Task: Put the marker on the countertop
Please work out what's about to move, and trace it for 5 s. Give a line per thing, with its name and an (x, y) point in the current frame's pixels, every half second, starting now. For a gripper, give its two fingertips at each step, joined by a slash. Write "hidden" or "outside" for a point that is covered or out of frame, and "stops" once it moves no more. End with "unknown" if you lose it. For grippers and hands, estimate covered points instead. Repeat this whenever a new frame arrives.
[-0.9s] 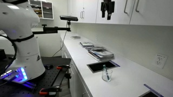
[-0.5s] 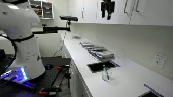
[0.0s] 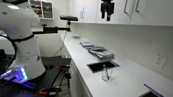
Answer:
green marker: (106, 72) (106, 72) (106, 72) (106, 72) (106, 72) (106, 72) (106, 72) (108, 72) (110, 65) (112, 60) (112, 66)
gripper: (109, 21)/(103, 18) (101, 40)/(100, 34) (101, 59)/(105, 52) (105, 63)/(110, 59) (106, 67)/(110, 64) (104, 68)/(107, 66) (103, 67)/(106, 65) (104, 66)/(105, 65) (106, 62)/(108, 61) (107, 52)/(109, 51) (105, 60)/(106, 59)

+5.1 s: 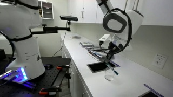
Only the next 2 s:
green marker: (112, 68) (113, 76) (112, 81) (109, 88) (108, 90)
gripper: (105, 63)/(106, 61) (105, 73)/(106, 71) (104, 78)/(104, 76) (103, 81)/(103, 78) (106, 75)/(108, 68)

